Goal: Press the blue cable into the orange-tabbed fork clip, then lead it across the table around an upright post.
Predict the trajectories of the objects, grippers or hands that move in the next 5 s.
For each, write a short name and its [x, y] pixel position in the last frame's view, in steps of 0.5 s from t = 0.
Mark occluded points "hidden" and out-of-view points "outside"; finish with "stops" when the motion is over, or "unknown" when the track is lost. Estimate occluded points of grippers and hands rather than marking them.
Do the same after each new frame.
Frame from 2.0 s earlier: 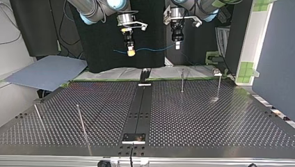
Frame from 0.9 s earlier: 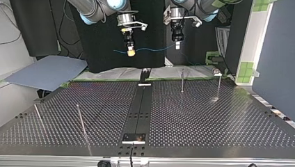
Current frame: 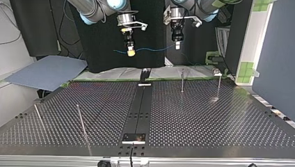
blue cable: [163, 49] [163, 49] [163, 49] [163, 49] [165, 47] [167, 44] [169, 41] [169, 41] [168, 44] [168, 52] [169, 59]
robot's left gripper: [178, 48] [178, 48] [178, 48] [178, 48] [178, 48] [178, 48] [184, 41] [185, 41] [189, 42] [189, 51] [190, 59]
robot's right gripper: [132, 53] [132, 53] [132, 53] [132, 53] [135, 50] [135, 47] [135, 47] [134, 47] [131, 52] [135, 56] [137, 58]

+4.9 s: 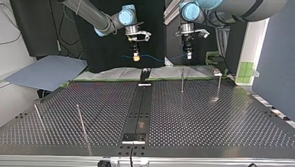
blue cable: [169, 60] [168, 57] [168, 63] [169, 65] [169, 66] [169, 67] [169, 69] [168, 71] [168, 75] stops
robot's left gripper: [189, 58] [191, 61] [188, 66] [191, 68] [191, 70] [192, 72] [192, 75] [193, 78] [193, 81] [194, 81] [194, 75]
robot's right gripper: [137, 58] [135, 57] [135, 59] [138, 63] [137, 65] [137, 66] [137, 67] [136, 70] [134, 77] stops

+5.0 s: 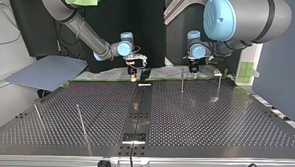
robot's left gripper: [194, 75] [190, 68] [188, 67] [187, 67] [185, 67] [184, 66] [184, 65] [184, 65] [185, 65] [178, 68] [171, 67]

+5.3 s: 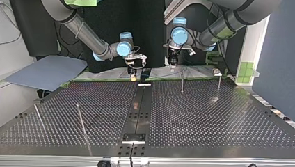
blue cable: [168, 75] [168, 76] [168, 76] [168, 77] [168, 77] [168, 78] [166, 81] [164, 84] [162, 92] [160, 100] [155, 108]
robot's left gripper: [171, 69] [173, 74] [173, 77] [175, 78] [175, 78] [175, 78] [171, 80] [169, 85] [168, 94] [167, 104] [163, 110]
robot's right gripper: [134, 78] [134, 77] [134, 77] [134, 77] [134, 77] [134, 77] [131, 84] [130, 89] [126, 96] [119, 105] [113, 111]

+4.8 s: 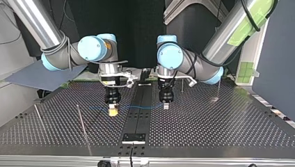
blue cable: [158, 106] [152, 111] [144, 115] [135, 119] [127, 123] [118, 122] [111, 126] [109, 121] [111, 116] [114, 112] [114, 112]
robot's left gripper: [166, 108] [161, 116] [155, 127] [146, 130] [133, 127] [122, 126] [113, 131] [110, 127] [110, 120] [114, 116] [112, 116]
robot's right gripper: [114, 111] [108, 113] [98, 118] [75, 123] [64, 124] [51, 125] [40, 124] [34, 122] [45, 117] [58, 110] [65, 103]

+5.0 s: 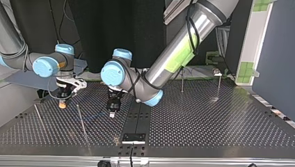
blue cable: [114, 112] [112, 113] [110, 111] [109, 112] [107, 112] [106, 112] [105, 111] [106, 109] [106, 108] [104, 107] [102, 101]
robot's left gripper: [112, 116] [109, 117] [110, 113] [110, 113] [110, 113] [111, 112] [111, 112] [112, 110] [113, 110] [107, 109] [102, 100]
robot's right gripper: [65, 103] [71, 96] [76, 84] [75, 78] [75, 73] [76, 69] [79, 65] stops

